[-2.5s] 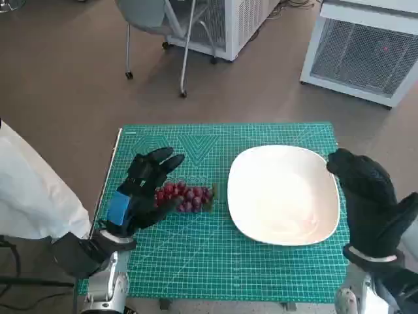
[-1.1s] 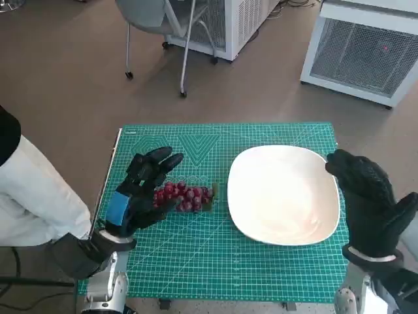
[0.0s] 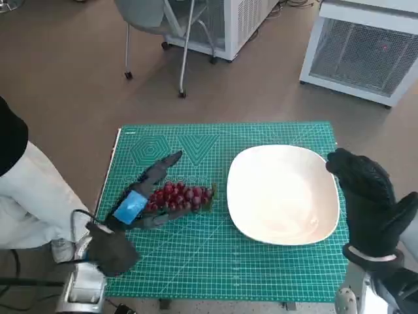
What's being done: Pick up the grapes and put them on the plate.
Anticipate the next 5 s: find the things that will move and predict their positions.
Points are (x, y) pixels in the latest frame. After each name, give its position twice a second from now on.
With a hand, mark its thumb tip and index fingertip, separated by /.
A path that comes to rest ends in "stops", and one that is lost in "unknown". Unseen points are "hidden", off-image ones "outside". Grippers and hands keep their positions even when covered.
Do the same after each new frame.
bunch of red grapes: (182, 198) (182, 198) (182, 198) (182, 198) (183, 197) (184, 196) (184, 194) (185, 191) stops
left robot hand: (189, 211)/(181, 152) (176, 216)/(182, 166) (178, 216)/(186, 169) (181, 213)/(187, 167) (184, 210)/(191, 163) (185, 207)/(193, 163) (186, 205)/(195, 168) (186, 202)/(197, 174) (186, 201)/(197, 177) (185, 201)/(196, 180) (183, 198)/(196, 176)

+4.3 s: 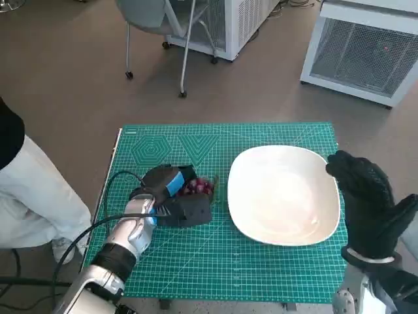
bunch of red grapes: (185, 191) (184, 194) (187, 181) (187, 168) (187, 159) (197, 164) (247, 160) (277, 164) (294, 169) (297, 175) (298, 183)
left robot hand: (186, 200)/(196, 178) (184, 202)/(195, 182) (182, 192)/(197, 168) (180, 181)/(197, 153) (180, 174)/(198, 143) (187, 178)/(205, 149) (233, 171)/(252, 145) (259, 173)/(283, 147) (273, 177)/(301, 153) (277, 183)/(308, 161) (283, 185)/(318, 155)
right robot hand: (415, 196)/(339, 153) (415, 197)/(340, 153) (414, 196)/(338, 152) (414, 196)/(338, 152) (414, 196)/(338, 152) (415, 196)/(340, 152) (415, 196)/(340, 152) (416, 201)/(346, 156) (416, 204)/(349, 159) stops

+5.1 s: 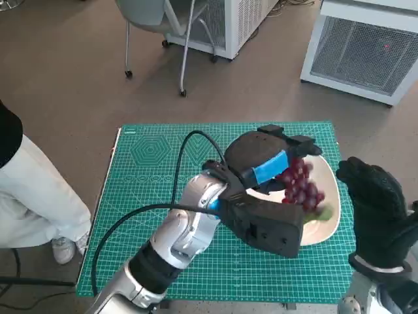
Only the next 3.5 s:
bunch of red grapes: (298, 185) (281, 190) stops
left robot hand: (285, 186)/(321, 152) (289, 187)/(315, 141) (290, 179)/(311, 121) (247, 165)/(256, 106) (202, 172)/(212, 119) (185, 182)/(197, 131) (175, 191)/(188, 140) (177, 194)/(187, 144)
right robot hand: (417, 204)/(349, 160) (417, 204)/(349, 160) (415, 202)/(349, 160) (416, 203)/(348, 158) (417, 203)/(343, 157) stops

